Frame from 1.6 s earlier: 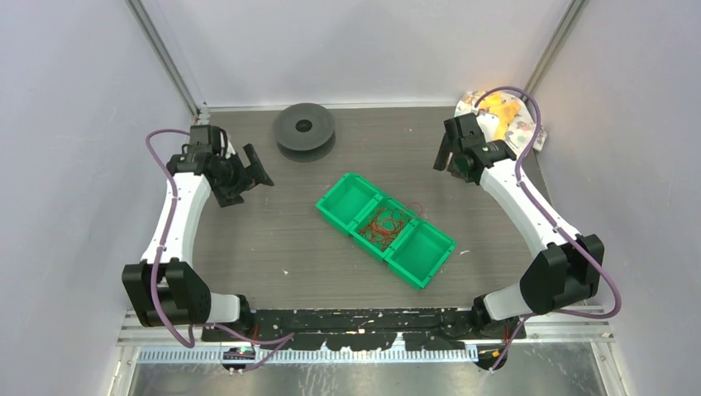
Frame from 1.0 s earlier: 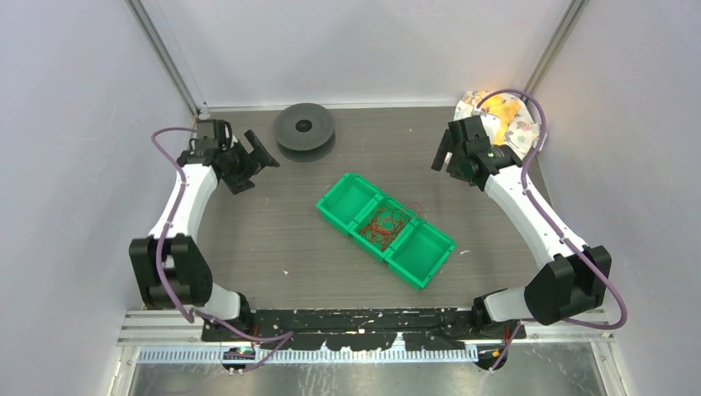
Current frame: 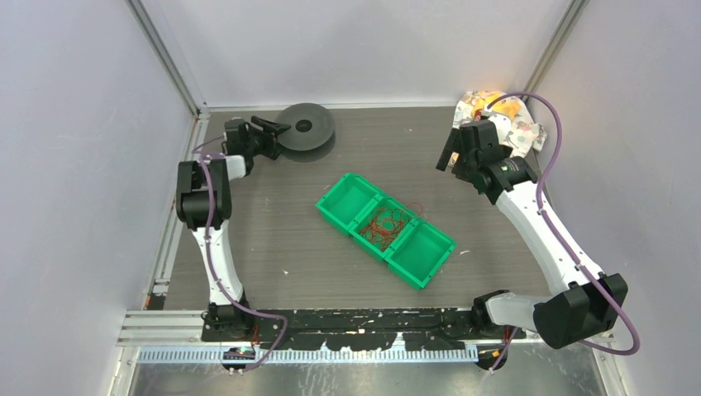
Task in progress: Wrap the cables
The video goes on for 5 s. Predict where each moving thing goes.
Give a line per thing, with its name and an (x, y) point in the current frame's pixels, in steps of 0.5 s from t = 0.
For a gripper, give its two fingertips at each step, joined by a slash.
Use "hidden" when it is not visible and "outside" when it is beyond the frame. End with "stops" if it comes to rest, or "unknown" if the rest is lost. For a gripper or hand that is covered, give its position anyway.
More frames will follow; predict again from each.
dark grey spool: (303, 131) (322, 121) (346, 118) (373, 142) (376, 148) stops
thin red cable: (386, 226) (386, 226) (386, 226) (386, 226) (386, 226) (385, 227) (382, 230) (383, 229) (393, 212) (396, 203) (389, 208)
robot's left gripper: (286, 143)/(288, 126) (289, 122)/(289, 121) (347, 113)/(348, 114) (378, 142)/(379, 143) (382, 149)/(383, 150) (384, 151)/(386, 152) (380, 152)/(383, 153) (378, 147)/(388, 152) (378, 126)/(393, 135) (345, 111)/(365, 127) (379, 146)/(393, 163)
robot's right gripper: (447, 163)/(481, 174) (447, 163)/(481, 175) (443, 165)/(477, 177) (454, 169)/(488, 184) (443, 192)/(466, 202) (420, 204)/(436, 212) (415, 207)/(426, 214) (422, 213)/(422, 214) (429, 175)/(429, 175) (419, 132)/(419, 132) (407, 148)/(407, 148)

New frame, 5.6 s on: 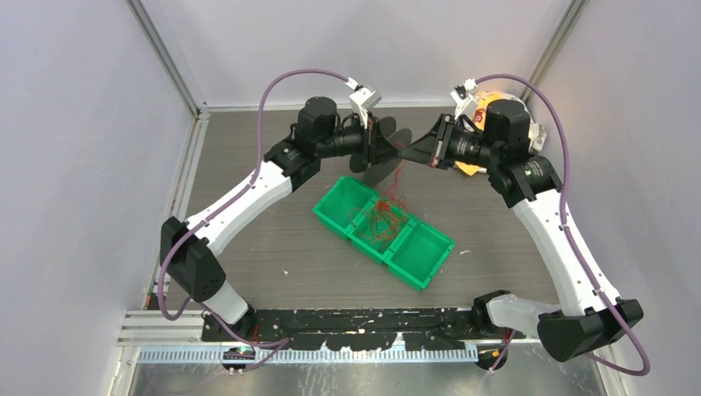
thin red cable: (387, 210) (381, 194) (376, 189) (376, 177) (359, 164) (362, 175) (368, 185) (377, 193) stops
robot's left gripper: (398, 151)/(401, 153) (382, 129)/(383, 129) (378, 119)/(379, 120) (368, 89)/(370, 89) (293, 54)/(294, 54) (271, 40)/(273, 41) (384, 96)/(385, 96) (391, 93)/(392, 93) stops
robot's right gripper: (401, 153)/(401, 153) (401, 179)/(422, 185) (379, 183)/(400, 191) (399, 203)/(399, 203) (417, 216)/(418, 216) (420, 208)/(421, 208) (419, 181)/(438, 187) (395, 178)/(407, 179) (382, 185)/(391, 185) (384, 193)/(391, 192) (382, 197)/(387, 195)

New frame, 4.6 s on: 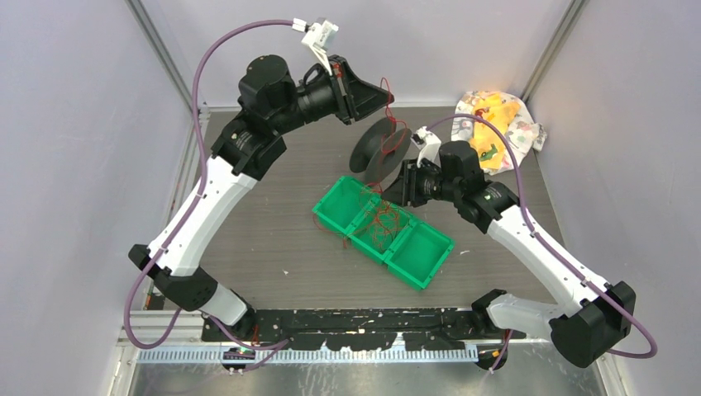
thin red cable: (377, 195) (377, 195) (355, 174) (352, 170) (355, 168) (364, 177) (372, 177) (371, 176) (369, 176) (368, 176) (343, 161)
robot's left gripper: (392, 95)/(393, 95) (393, 97)/(394, 97) (346, 39)/(347, 40) (312, 12)/(314, 12) outside (357, 26)/(358, 26) (367, 38)/(368, 38) (367, 35)/(368, 35) (365, 31)/(366, 31) (368, 32)/(368, 32) outside
robot's right gripper: (382, 196)/(390, 194) (383, 197)/(385, 197) (395, 212)/(396, 212) (404, 212)/(404, 212) (411, 215)/(412, 215) (400, 183)/(419, 183) (379, 174)/(394, 173) (365, 191)/(377, 190) (370, 195)/(385, 193) (365, 188)/(366, 188) (395, 219)/(396, 219)

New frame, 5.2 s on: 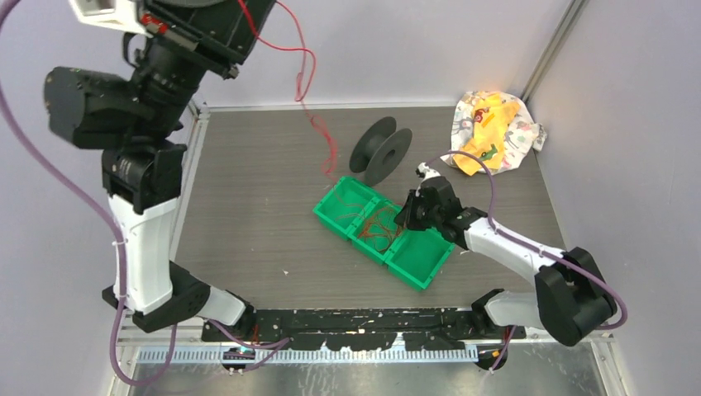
thin red cable: (332, 154) (323, 146) (342, 156) (340, 153) (338, 151) (338, 150) (338, 150) (349, 149) (340, 135) (320, 129) (314, 133)
robot's right gripper: (397, 220)/(397, 220) (387, 213)/(393, 214) (392, 199)/(420, 197) (357, 178)/(378, 168) (322, 174)/(341, 164) (342, 190)/(362, 180) (324, 205)/(342, 192) (355, 192)/(355, 192) (411, 197)/(411, 197) (423, 203)/(423, 203) (423, 204)/(424, 204)

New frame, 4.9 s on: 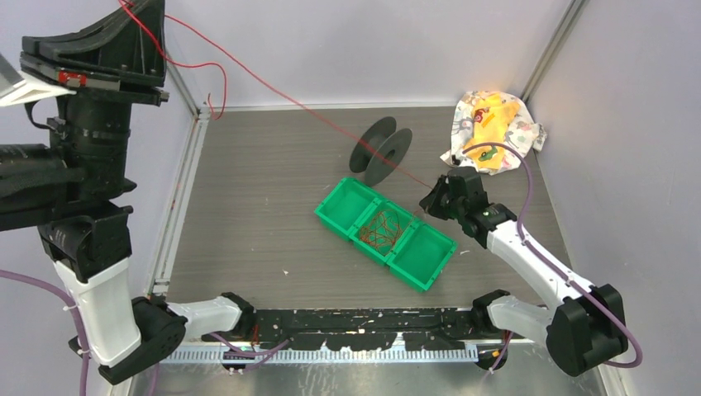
thin red cable: (308, 129) (338, 147) (354, 151) (355, 148) (356, 159) (367, 172) (381, 174) (400, 184) (415, 197) stops
robot's left gripper: outside outside outside (214, 0)/(217, 0) (238, 9)/(240, 9) (283, 21)/(285, 22) (302, 22)/(303, 22) (395, 61)/(396, 61) (437, 98)/(438, 98) stops
robot's right gripper: (423, 203)/(424, 203) (419, 126)/(420, 126) (406, 78)/(406, 78) (383, 51)/(383, 51) (374, 171)/(375, 171) (413, 138)/(414, 138) (424, 153)/(425, 153) (476, 167)/(501, 180) (465, 143)/(489, 158) (418, 122)/(435, 126) (423, 110)/(438, 113)

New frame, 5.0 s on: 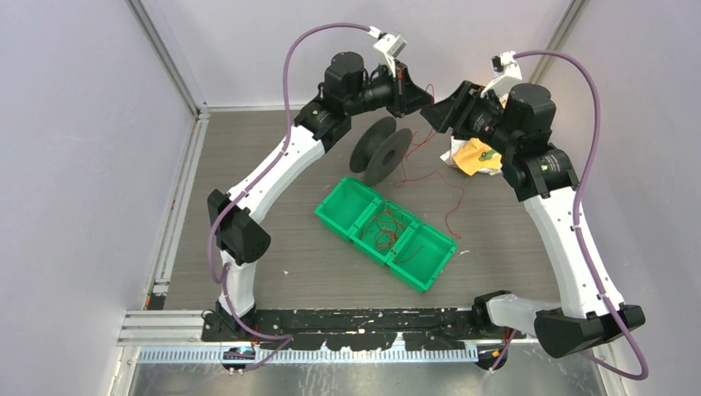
robot's left gripper: (433, 99)/(434, 99) (434, 103)/(435, 103) (405, 106)/(420, 116) (374, 138)/(392, 152) (380, 153)/(395, 147) (395, 148)/(401, 137) (397, 153)/(404, 140) (400, 152)/(404, 144) (403, 149)/(403, 148) (387, 143)/(390, 140) (391, 169)/(399, 154)
robot's right gripper: (423, 110)/(439, 113) (432, 98)/(433, 99) (433, 111)/(433, 111) (418, 111)/(418, 111) (422, 103)/(422, 104) (422, 106)/(422, 106) (422, 108)/(422, 108) (422, 110)/(423, 110) (423, 110)/(423, 110) (424, 116)/(424, 117) (424, 116)/(424, 116)

